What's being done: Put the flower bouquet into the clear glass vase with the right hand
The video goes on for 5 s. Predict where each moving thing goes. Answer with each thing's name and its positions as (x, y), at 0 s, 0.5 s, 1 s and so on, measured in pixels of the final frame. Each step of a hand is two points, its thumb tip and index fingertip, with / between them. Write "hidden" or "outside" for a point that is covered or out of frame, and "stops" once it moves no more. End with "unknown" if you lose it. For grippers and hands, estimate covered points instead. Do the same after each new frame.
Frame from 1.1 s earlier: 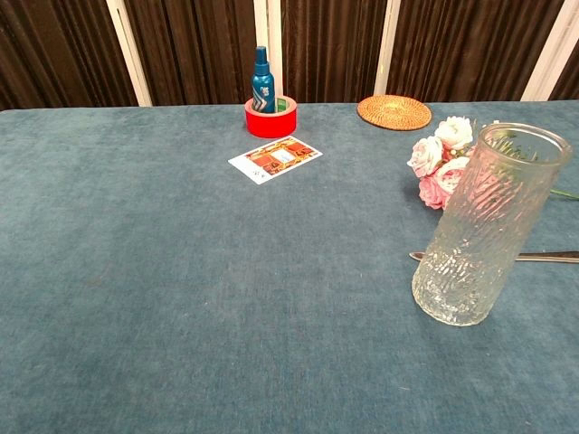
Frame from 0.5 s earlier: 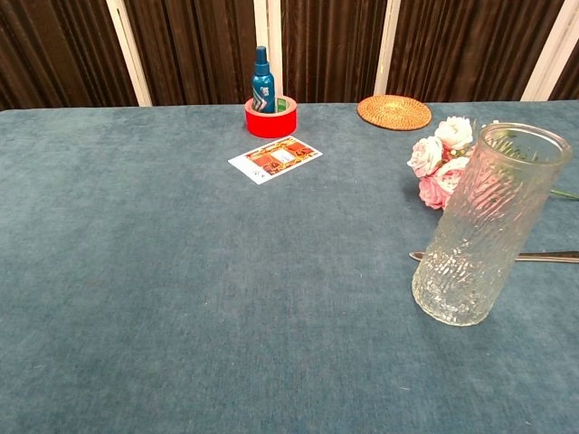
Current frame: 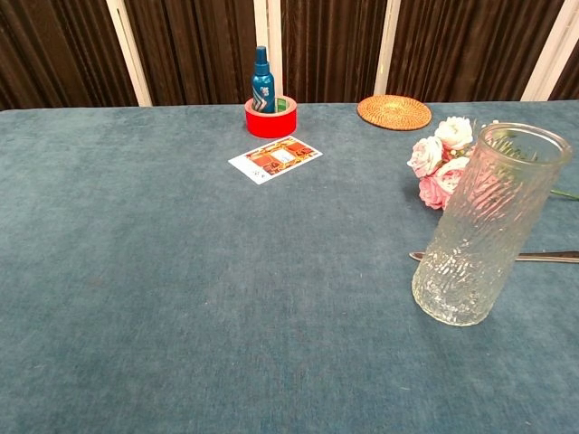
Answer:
pink flower bouquet: (478, 167) (478, 167) (477, 167) (476, 167) (470, 164) (474, 167) (484, 113) (499, 25) hidden hidden (549, 5)
right robot hand: outside outside (561, 187)/(526, 110) (515, 177)/(474, 132) (493, 169)/(450, 130) (487, 165)/(458, 136) outside outside outside outside outside

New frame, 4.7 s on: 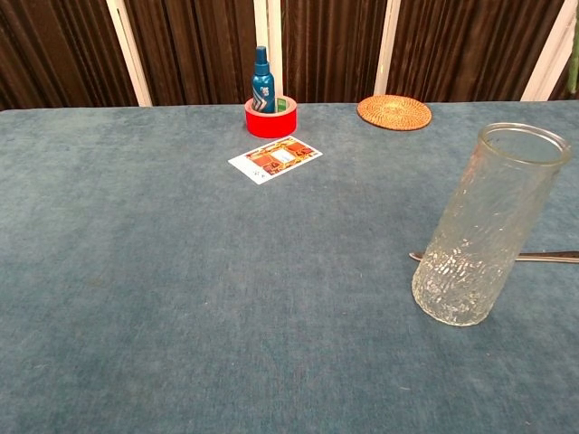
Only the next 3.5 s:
pink flower bouquet: hidden (549, 5) (532, 14) (518, 40) (507, 65) (517, 86) (529, 92) (526, 90)

